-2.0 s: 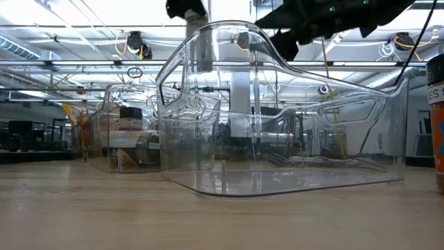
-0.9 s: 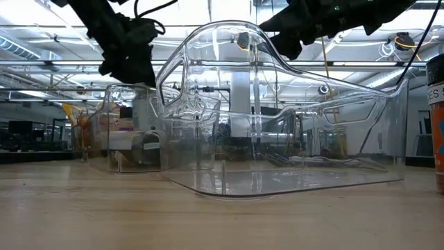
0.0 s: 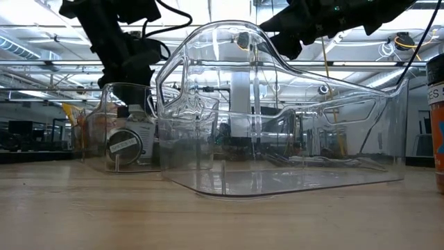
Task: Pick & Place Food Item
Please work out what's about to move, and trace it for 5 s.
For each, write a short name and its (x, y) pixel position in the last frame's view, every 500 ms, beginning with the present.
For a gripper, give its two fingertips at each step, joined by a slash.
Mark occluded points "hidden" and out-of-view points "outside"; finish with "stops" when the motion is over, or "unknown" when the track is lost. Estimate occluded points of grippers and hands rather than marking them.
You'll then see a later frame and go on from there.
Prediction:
robot's left gripper: (143, 115)/(152, 114) (140, 115)/(154, 114) (148, 108)/(160, 104) (171, 71)/(180, 60) (178, 59)/(186, 51) (176, 63)/(186, 50) (179, 67)/(192, 48) (181, 62)/(195, 41) (184, 57)/(197, 34) (186, 53)/(198, 31) (186, 53)/(199, 29)
robot's right gripper: (265, 24)/(260, 42) (265, 24)/(260, 42) (265, 25)/(260, 42) (284, 17)/(277, 37) outside outside outside outside outside outside outside

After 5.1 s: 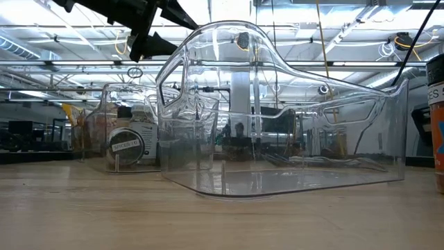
brown snack packet: hidden hidden hidden (301, 33) (269, 58) (269, 58) (245, 52) (215, 43) (190, 48) (174, 74) (157, 99)
robot's left gripper: (186, 53)/(199, 29) (186, 52)/(199, 28) (187, 51)/(199, 28) (200, 25)/outside (245, 18)/outside (256, 33)/(270, 15) (261, 36)/(266, 31) (241, 1)/(241, 1) (170, 35)/(170, 35) (150, 77)/(150, 77) (147, 84)/(147, 84)
robot's right gripper: outside outside outside (313, 38)/(313, 38) (279, 72)/(279, 72) (277, 69)/(277, 69) (278, 69)/(278, 69) (281, 53)/(280, 60) (295, 29)/(292, 44) (293, 38)/(290, 52) (293, 39)/(290, 52)

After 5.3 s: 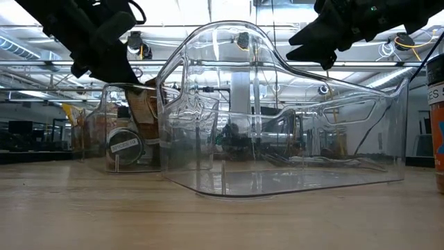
brown snack packet: (148, 114) (144, 115) (143, 117) (145, 122) (147, 127) (149, 129) stops
robot's left gripper: (143, 92)/(143, 92) (138, 94)/(138, 93) (129, 96)/(129, 96) (136, 101)/(136, 101) (143, 100)/(144, 100) (143, 105)/(144, 105) (140, 110)/(142, 109) (135, 112)/(147, 108) (157, 53)/(168, 34) (167, 31)/(177, 12) (167, 32)/(177, 11)
robot's right gripper: (293, 38)/(290, 52) (293, 38)/(290, 52) (293, 38)/(290, 52) (293, 38)/(290, 52) (293, 38)/(290, 52) (293, 38)/(290, 52) (293, 38)/(290, 52) (293, 37)/(290, 51) outside/(342, 21) outside outside

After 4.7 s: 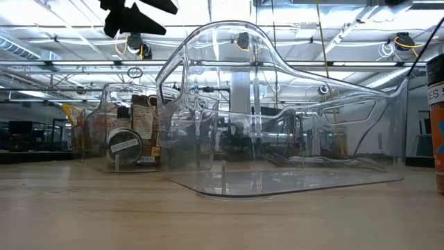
orange spice bottle: (441, 124) (441, 124) (441, 124) hidden hidden hidden hidden (287, 25) (286, 18) (281, 3) (282, 2)
robot's left gripper: (167, 31)/(177, 12) (167, 32)/(177, 11) (167, 32)/(178, 11) (168, 35)/(179, 14) (167, 35)/(179, 14) (206, 12)/outside (265, 20)/outside (297, 46)/(316, 21) (298, 33)/(310, 17) (296, 7)/outside (285, 29)/(301, 2)
robot's right gripper: outside outside outside outside/(430, 140) outside outside outside/(295, 16) (298, 8)/(288, 25) (299, 1)/(286, 23) outside outside

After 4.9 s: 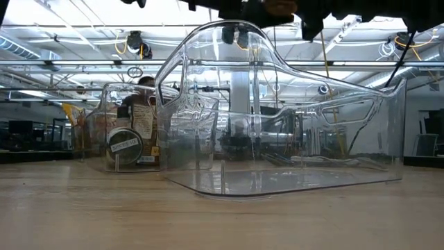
orange spice bottle: (280, 3) (283, 3) (273, 14) (273, 17) (249, 14) (226, 10) (195, 17) (167, 75) (161, 122) (163, 131) (164, 132)
robot's left gripper: (293, 18)/outside (227, 2)/outside outside (263, 12)/outside (266, 2)/outside outside outside (161, 58)/(169, 51) (155, 108)/(165, 102) (152, 116)/(165, 108) (160, 62)/(169, 38)
robot's right gripper: outside outside (278, 16)/(271, 32) (277, 18)/(271, 34) (278, 20)/(272, 35) outside/(270, 21) outside/(281, 7) outside/(285, 15) outside/(285, 15) outside/(285, 16) outside/(285, 19)

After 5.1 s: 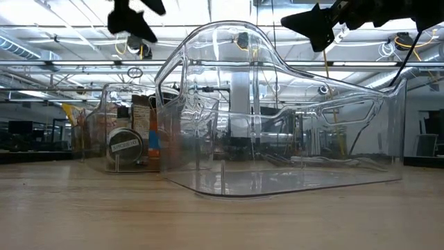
flat silvery food pouch: (333, 162) (333, 162) (333, 162) (329, 162) (327, 162) (327, 162) (327, 162) (327, 162) (331, 162) (345, 162) (354, 160)
robot's left gripper: (157, 47)/(165, 21) (142, 44)/(149, 25) (137, 69)/(135, 48) stops
robot's right gripper: outside/(286, 18) (323, 17)/(311, 37) (342, 129)/(348, 132) (332, 158)/(338, 158) (349, 168)/(352, 168) (343, 160)/(343, 160) (334, 138)/(332, 137) (346, 163)/(344, 160) (372, 175)/(372, 175) (363, 161)/(363, 161) (367, 146)/(367, 146)

